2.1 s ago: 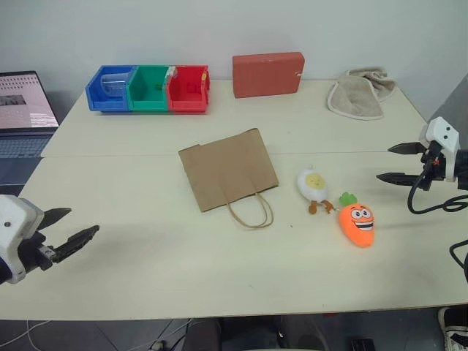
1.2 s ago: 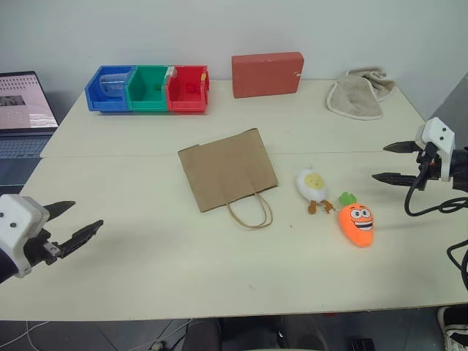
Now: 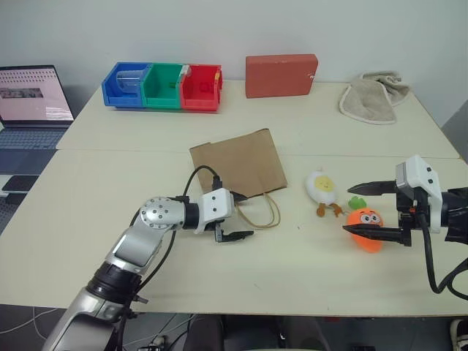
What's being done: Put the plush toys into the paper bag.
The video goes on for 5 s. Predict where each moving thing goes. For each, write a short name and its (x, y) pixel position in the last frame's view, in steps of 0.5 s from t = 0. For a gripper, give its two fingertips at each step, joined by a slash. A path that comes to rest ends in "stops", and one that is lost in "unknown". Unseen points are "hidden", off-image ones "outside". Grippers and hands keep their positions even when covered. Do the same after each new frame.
brown paper bag: (238, 169) (238, 170) (244, 167) (247, 166) (248, 169) (246, 172) (242, 170) (237, 168) (242, 166) stops
left gripper: (248, 197)/(254, 233) (256, 214)/(258, 227) (261, 190)/(263, 193) (264, 166)/(265, 169) (263, 159)/(265, 163) (256, 143)/(258, 146) (249, 133)/(251, 136) (243, 122)/(244, 126) (253, 147)/(254, 150) (254, 157)/(255, 160) (249, 159)/(251, 162)
right gripper: (347, 190)/(342, 227) (338, 199)/(333, 238) (320, 203)/(315, 234) (290, 197)/(286, 217) (259, 188)/(255, 198) (240, 183)/(237, 188) (239, 183)/(237, 187) (239, 182)/(236, 186) (245, 178)/(243, 181) (287, 181)/(281, 194) (326, 186)/(316, 209)

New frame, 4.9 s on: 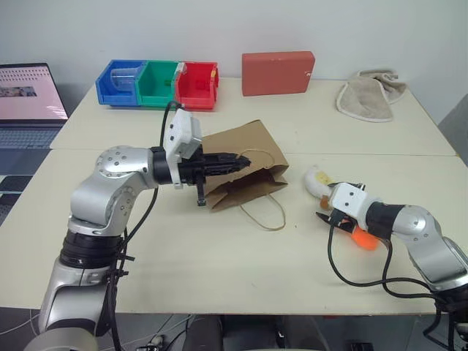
white egg plush toy: (320, 185) (318, 185) (290, 197) (247, 180) (239, 183) (240, 186) (238, 186) (239, 186) (240, 185) (237, 184) (231, 178)
orange carrot plush toy: (362, 225) (362, 225) (362, 225) (364, 227) (365, 227) (364, 227) (364, 224) (357, 221) (306, 208) (264, 187) (251, 169)
left gripper: (249, 160)/(251, 163) (248, 154)/(249, 156) (247, 146)/(249, 149) (248, 147)/(250, 150) (249, 146)/(251, 149) (252, 145)/(253, 148) (252, 144)/(253, 147) (251, 143)/(253, 146) (250, 140)/(252, 143) (251, 139)/(252, 142) (250, 128)/(251, 131)
right gripper: (327, 185)/(315, 213) (324, 190)/(322, 196) (300, 195)/(298, 202) (252, 176)/(250, 182) (250, 168)/(239, 188) (296, 177)/(290, 215) (367, 203)/(361, 233) (360, 214)/(357, 224) (312, 200)/(309, 209) (269, 180)/(266, 187) (255, 163)/(252, 171)

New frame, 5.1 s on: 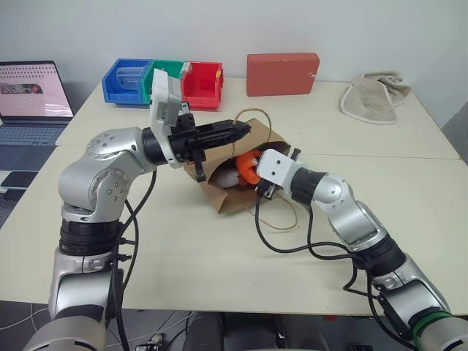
brown paper bag: (238, 165) (237, 165) (237, 165) (236, 165) (241, 162) (253, 162) (263, 162) (263, 162) (263, 162) (266, 162) (267, 163)
orange carrot plush toy: (250, 165) (251, 168) (253, 169) (253, 169) (257, 165) (264, 164) (269, 162) (269, 162) (269, 162) (270, 162) hidden
left gripper: (249, 126)/(251, 129) (248, 123)/(250, 126) (249, 123)/(250, 126) (247, 122)/(249, 125) (246, 119)/(248, 122) (250, 100)/(255, 107) (249, 91)/(258, 101) (231, 117)/(244, 134) (214, 143)/(230, 166) (228, 158)/(245, 182) (236, 161)/(256, 179)
right gripper: (254, 160)/(251, 168) (265, 163)/(257, 193) (277, 177)/(271, 215) (293, 196)/(280, 211) (290, 193)/(287, 196) (304, 161)/(297, 166) (316, 135)/(305, 145) (315, 137)/(307, 162) (315, 138)/(309, 179) (312, 152)/(309, 193) (308, 159)/(303, 199)

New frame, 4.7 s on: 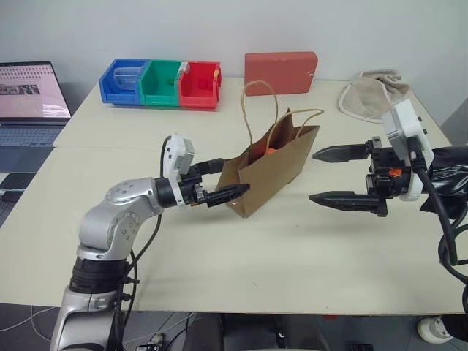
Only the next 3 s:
brown paper bag: (268, 162) (267, 163) (273, 169) (283, 179) (300, 191) (307, 194) (307, 192)
left gripper: (233, 162)/(250, 186) (238, 160)/(260, 174) (248, 167)/(256, 173) (258, 173)/(261, 176) (272, 179)/(275, 181) (250, 176)/(256, 189) (205, 169)/(215, 198)
right gripper: (311, 156)/(308, 197) (306, 160)/(301, 200) (304, 162)/(297, 203) (323, 168)/(312, 209) (354, 181)/(339, 225) (375, 180)/(359, 224) (389, 168)/(374, 210)

